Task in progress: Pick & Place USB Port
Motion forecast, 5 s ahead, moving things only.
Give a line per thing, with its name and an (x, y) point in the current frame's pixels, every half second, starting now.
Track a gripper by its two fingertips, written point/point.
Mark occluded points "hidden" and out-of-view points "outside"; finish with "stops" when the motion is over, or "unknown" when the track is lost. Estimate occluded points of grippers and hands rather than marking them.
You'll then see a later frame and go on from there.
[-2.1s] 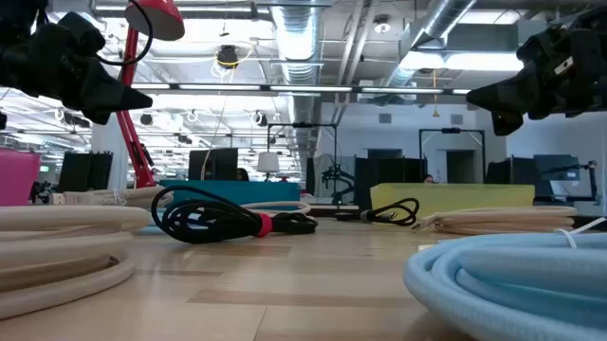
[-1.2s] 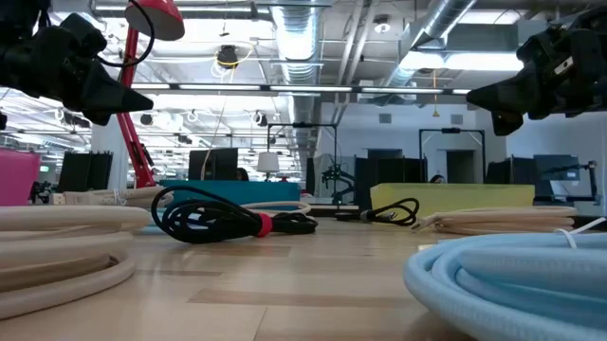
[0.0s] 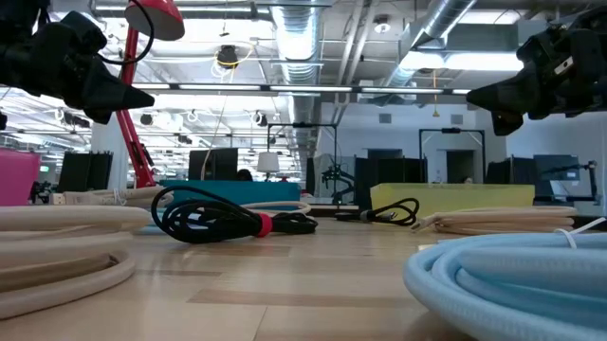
robot's left gripper: (154, 103)/(154, 103) (154, 101)/(154, 101) (158, 83)/(158, 82) (160, 70)/(160, 69) (162, 39)/(162, 38) (189, 54)/(189, 54) (188, 30)/(188, 30) stops
robot's right gripper: (467, 99)/(467, 99) (467, 99)/(467, 99) (467, 99)/(467, 99) (467, 99)/(467, 99) (469, 60)/(469, 60) (472, 68)/(472, 68) (446, 65)/(446, 65) (431, 80)/(431, 80) (399, 93)/(399, 93) (393, 154)/(406, 159) (393, 195)/(407, 197)

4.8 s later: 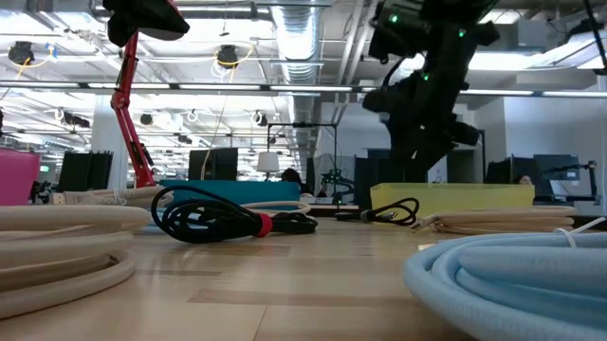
small black cable bundle: (379, 212) (379, 212) (379, 190) (403, 124) (443, 146) (470, 198) (475, 210) stops
robot's right gripper: (395, 179)/(411, 182) (392, 215)/(402, 214) (389, 184)/(389, 184) (416, 104)/(416, 104) (455, 136)/(455, 136) (473, 180)/(473, 180) (471, 183)/(473, 183) (454, 156)/(456, 155) (461, 105)/(462, 108) (518, 73)/(517, 78) (549, 78)/(536, 90)

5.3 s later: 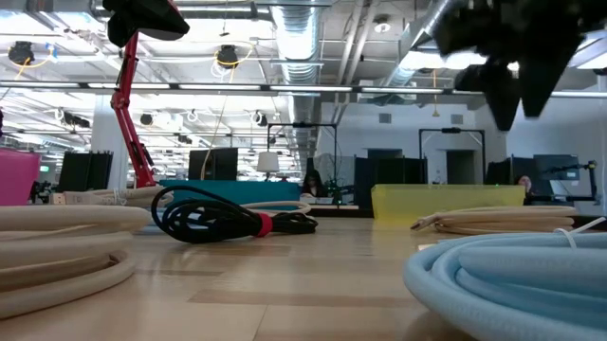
beige coiled cable: (497, 222) (497, 222) (497, 219) (480, 191) (398, 101) (341, 60) (317, 53) (310, 48) (309, 46) (308, 46) (272, 107)
robot's left gripper: (189, 32)/(189, 31) (189, 32)/(189, 31) (188, 33)/(189, 32) (188, 33)/(189, 33) (207, 17)/(207, 14) (250, 35)/(256, 14) (287, 41)/(292, 13) (296, 26)/(298, 1) (297, 11)/(297, 9) (297, 14)/(297, 13) (275, 86)/(276, 85)
robot's right gripper: (532, 125)/(505, 135) (553, 204)/(527, 206) (569, 236)/(550, 236) (502, 186)/(500, 187) (384, 67)/(384, 68) (325, 44)/(326, 45) (298, 34)/(298, 35) (295, 25)/(295, 27) (295, 26)/(296, 29) outside/(335, 14) outside/(404, 22)

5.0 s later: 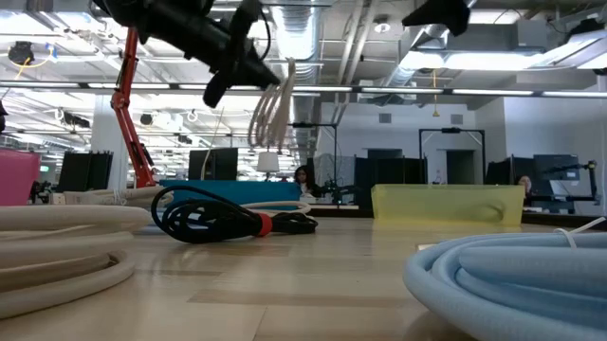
beige coiled cable: (272, 107) (236, 141) (228, 174) hidden hidden hidden hidden hidden hidden hidden hidden
light blue coiled cable: (524, 284) (524, 284) (524, 284) (524, 284) (524, 284) (524, 284) (524, 284) (524, 284) (524, 284) (524, 284) (530, 267)
robot's left gripper: (275, 86)/(276, 85) (235, 128)/(236, 128) (232, 169)/(232, 169) (230, 170)/(237, 170) (248, 83)/(250, 80) outside outside outside outside outside outside
robot's right gripper: outside/(404, 22) (403, 15)/(407, 31) (402, 22)/(405, 34) (402, 21)/(405, 33) (401, 20)/(404, 32) (407, 10)/(406, 24) outside outside outside outside outside

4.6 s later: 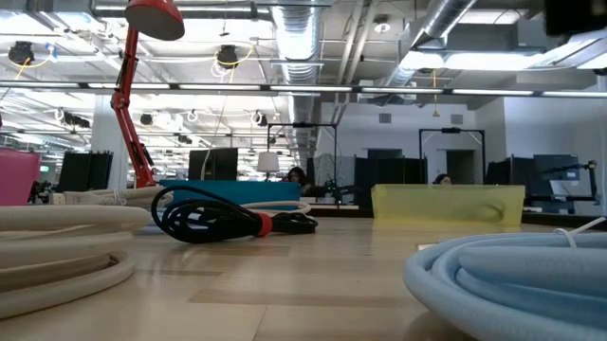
light blue coiled cable: (524, 284) (532, 263) (536, 255) (526, 279) (528, 279) (533, 275) (516, 149) (400, 55) (319, 39) (303, 27) (290, 27)
robot's left gripper: outside outside outside outside outside outside outside outside outside (265, 4)/outside (268, 5)/outside
robot's right gripper: outside outside outside outside outside outside outside (398, 79)/(399, 81) (333, 54)/(335, 56) (322, 37)/(323, 39) (313, 40)/(314, 41)

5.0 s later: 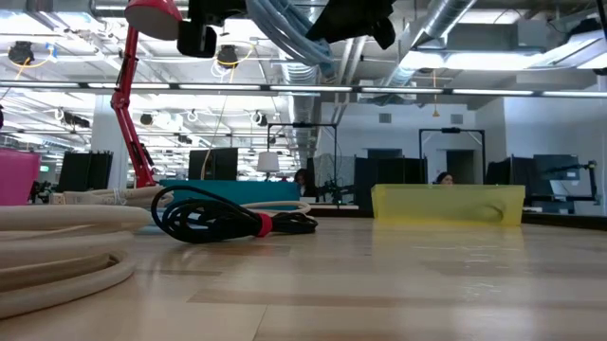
light blue coiled cable: (290, 27) (290, 24) (281, 10) (148, 17) hidden hidden hidden hidden hidden hidden hidden
robot's left gripper: (268, 5)/outside outside outside outside outside outside outside outside outside (138, 1)/outside (196, 12)/(196, 12)
robot's right gripper: (313, 40)/(314, 41) (312, 41)/(314, 43) outside/(359, 18) (411, 16)/(417, 29) (412, 24)/(419, 33) (409, 37)/(415, 44) (409, 40)/(415, 46) (417, 45)/(423, 50) (430, 51)/(434, 56) (451, 52)/(451, 58) (466, 60)/(467, 63)

